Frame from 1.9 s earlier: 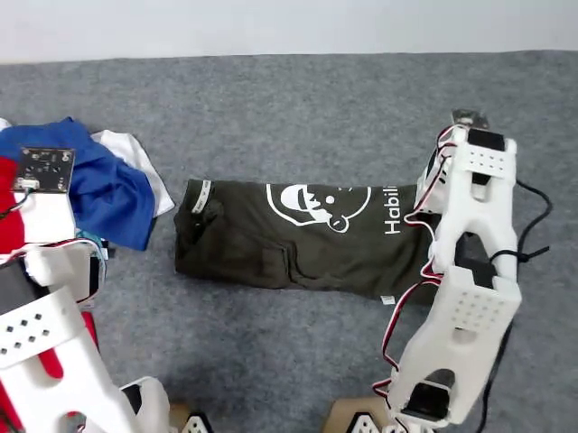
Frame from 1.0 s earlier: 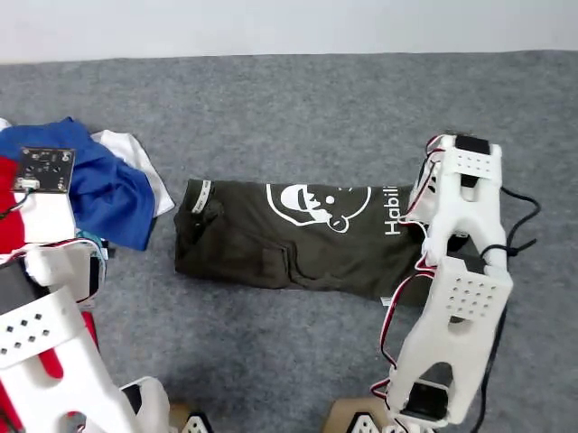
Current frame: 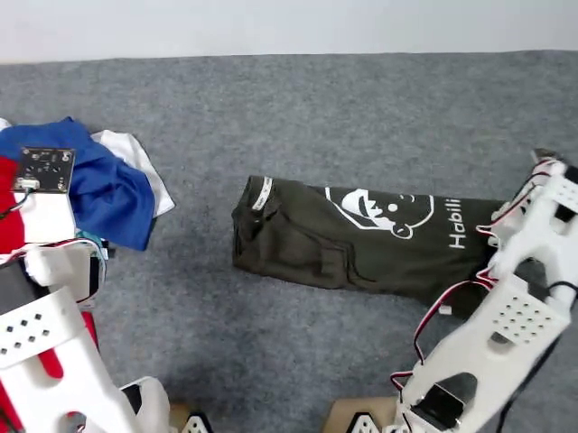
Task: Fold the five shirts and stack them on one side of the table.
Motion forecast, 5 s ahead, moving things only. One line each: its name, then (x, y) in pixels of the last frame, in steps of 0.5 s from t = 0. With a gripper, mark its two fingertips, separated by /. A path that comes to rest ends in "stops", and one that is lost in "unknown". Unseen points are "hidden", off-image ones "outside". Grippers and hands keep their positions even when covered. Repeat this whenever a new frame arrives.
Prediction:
dark green printed shirt: (377, 244) (354, 238) (323, 233) (308, 230) (302, 228) (302, 227) (301, 227) (301, 227) (300, 228) (298, 229) (294, 231)
left gripper: (83, 281)/(70, 281) (83, 281)/(70, 281) (84, 282)/(71, 282) (94, 306)/(81, 306) (98, 316)/(85, 316) stops
right gripper: (506, 252)/(515, 256) (443, 214)/(453, 216) (348, 200)/(359, 198) (289, 201)/(300, 196) (262, 193)/(281, 183) (297, 182)/(323, 172) (304, 213)/(327, 206) (291, 227)/(303, 221) (260, 245)/(272, 238) (249, 239)/(269, 225) (313, 204)/(337, 193)

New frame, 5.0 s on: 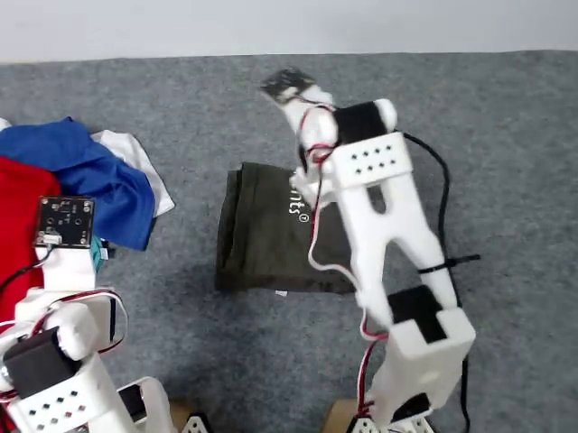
dark green printed shirt: (294, 231) (294, 231) (294, 231) (292, 233) (288, 238) (284, 242) (283, 242) (283, 242) (283, 242) (284, 238) (284, 237)
left gripper: (101, 316)/(88, 316) (128, 281)/(115, 277) (195, 261)/(172, 245) (223, 254)/(200, 237) (225, 256)/(207, 243) (228, 259)/(215, 250) (151, 242)/(138, 238) (75, 225)/(61, 226) (43, 244)/(29, 248) (43, 244)/(29, 248) (48, 248)/(33, 253)
right gripper: (313, 204)/(337, 193) (351, 229)/(372, 222) (355, 233)/(375, 226) (371, 235)/(390, 228) (396, 235)/(415, 230) (420, 235)/(439, 231) (363, 216)/(383, 209) (306, 198)/(326, 187) (251, 204)/(268, 190) (255, 200)/(269, 189) (248, 178)/(264, 167)

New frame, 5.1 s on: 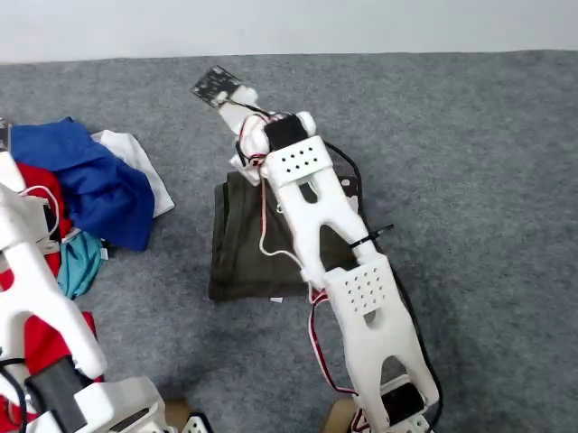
dark green printed shirt: (284, 236) (284, 236) (284, 236) (284, 236) (284, 236) (284, 236) (284, 236) (284, 236) (284, 236) (296, 233) (330, 212)
left gripper: (49, 249)/(33, 253) (49, 249)/(33, 253) (49, 249)/(33, 253) (49, 249)/(33, 253) (53, 255)/(38, 260) (65, 271)/(49, 276) stops
right gripper: (247, 175)/(263, 164) (228, 205)/(244, 194) (217, 230)/(233, 219) (214, 249)/(229, 239) (241, 243)/(257, 235) (317, 194)/(339, 195) (331, 215)/(357, 215) (328, 233)/(357, 232) (325, 241)/(347, 240) (347, 232)/(358, 230) (389, 196)/(399, 192)

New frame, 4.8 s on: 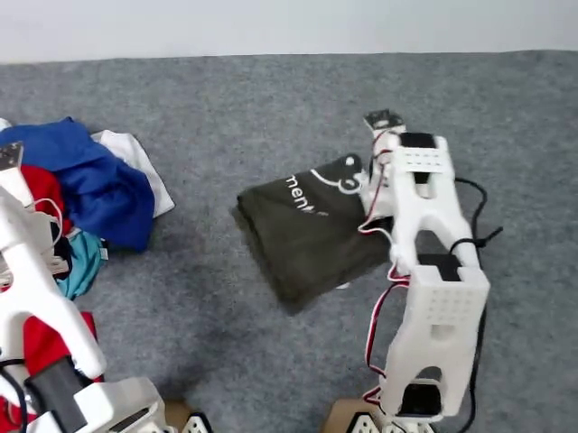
dark green printed shirt: (318, 226) (354, 184) (358, 182) (358, 182) (358, 182) (360, 181) (365, 177) (388, 175) (452, 188) (523, 223) (560, 261)
right gripper: (381, 211)/(392, 207) (406, 166)/(415, 160) (411, 161)/(424, 157) (400, 153)/(426, 165) (379, 169)/(403, 182) (372, 176)/(392, 189) (387, 173)/(401, 183) (417, 167)/(426, 175) (484, 176)/(494, 183) (539, 197)/(547, 206) outside

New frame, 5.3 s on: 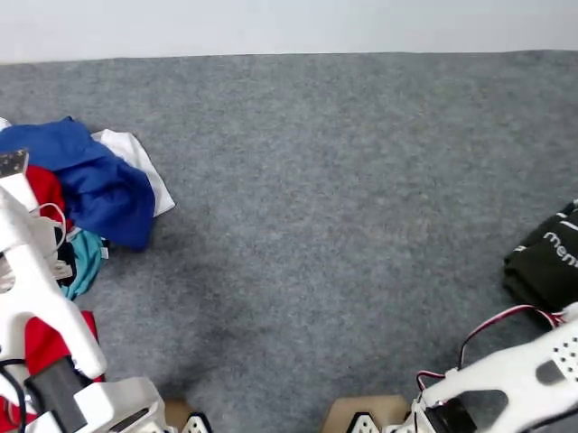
blue shirt: (85, 179) (85, 179) (85, 179) (85, 179) (85, 179) (85, 179) (85, 179) (85, 179) (85, 179) (93, 179) (103, 180)
left gripper: (69, 280)/(52, 285) (72, 291)/(57, 295) (73, 294)/(58, 297) (74, 295)/(59, 298) (76, 294)/(61, 297) (76, 273)/(60, 277) (91, 238)/(72, 240) (142, 218)/(111, 214) (161, 224)/(127, 215) (166, 221)/(142, 213) (170, 214)/(157, 208)
right gripper: outside outside outside (558, 262)/(572, 278) (481, 301)/(497, 312) (429, 329)/(444, 334) (414, 340)/(429, 343) (408, 347)/(423, 349) (406, 350)/(420, 352) stops

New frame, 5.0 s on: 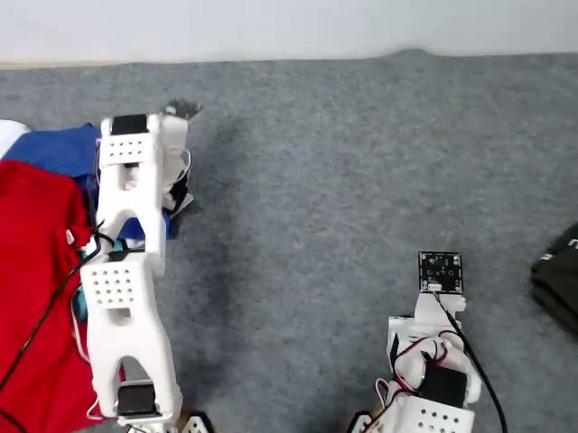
blue shirt: (103, 180) (108, 175) (112, 172) (138, 159) (212, 176) (278, 208) (286, 230) (281, 237) stops
left gripper: (170, 214)/(157, 208) (187, 198)/(178, 193) (196, 190)/(186, 185) (239, 160)/(229, 155) (313, 181)/(303, 172) (334, 206)/(324, 197) (274, 207)/(264, 200) (215, 206)/(197, 199) (180, 201)/(151, 194) (133, 207)/(105, 206) (99, 235)/(75, 237)
right gripper: (406, 351)/(420, 353) (406, 351)/(420, 353) (406, 351)/(420, 353) (406, 351)/(420, 353) (406, 351)/(420, 353) (406, 351)/(420, 353) (406, 351)/(420, 353) (406, 351)/(420, 353) (416, 314)/(429, 316) (410, 251)/(424, 252) (359, 232)/(375, 226)

